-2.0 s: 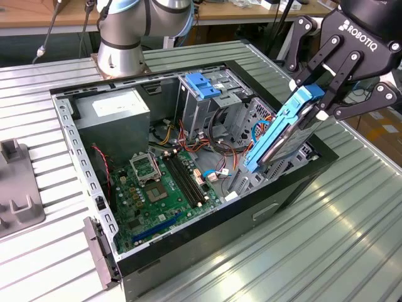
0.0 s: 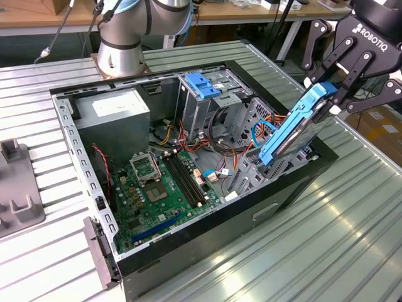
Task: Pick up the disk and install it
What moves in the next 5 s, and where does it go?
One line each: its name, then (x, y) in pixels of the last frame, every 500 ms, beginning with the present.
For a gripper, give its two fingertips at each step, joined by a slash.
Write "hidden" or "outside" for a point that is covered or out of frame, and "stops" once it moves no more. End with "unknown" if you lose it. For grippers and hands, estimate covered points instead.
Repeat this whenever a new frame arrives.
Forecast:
hard disk in blue caddy: (313, 120) (309, 119) (306, 118) (303, 117) (299, 117) (295, 118) (294, 119) (294, 120) (293, 122) (292, 124) (292, 126)
gripper: (302, 102)/(315, 116) (300, 101)/(313, 114) (296, 99)/(309, 112) (292, 99)/(303, 112) (288, 99)/(299, 112) (285, 100)/(296, 113) (284, 101)/(295, 114) (284, 103)/(295, 116) (284, 105)/(295, 118) (284, 107)/(295, 120) (283, 109)/(294, 121)

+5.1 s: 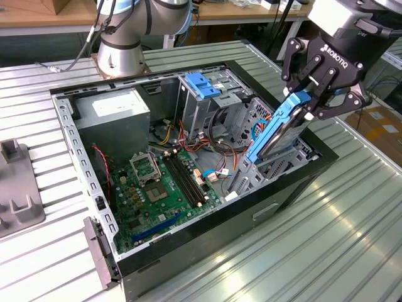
hard disk in blue caddy: (291, 126) (290, 128) (288, 130) (286, 134) (280, 141) (274, 148) (267, 156) (261, 163) stops
gripper: (283, 109)/(294, 122) (282, 111)/(293, 123) (281, 113)/(292, 126) (279, 116)/(290, 128) (278, 119)/(288, 131) (277, 120)/(288, 132) (277, 119)/(288, 132) (276, 118)/(289, 134) (276, 117)/(289, 133) (281, 125)/(284, 129) (284, 128)/(284, 128)

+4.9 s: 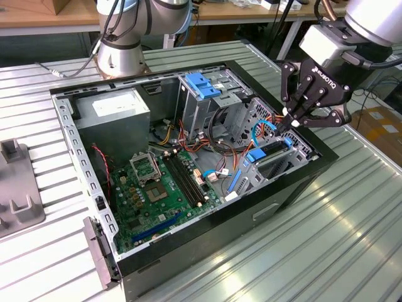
gripper: (284, 128)/(284, 128) (288, 126)/(288, 126) (293, 124)/(293, 125) (295, 124)/(295, 124) (296, 123)/(296, 123) (296, 123)/(296, 123) (296, 123)/(296, 123) (299, 122)/(299, 122) stops

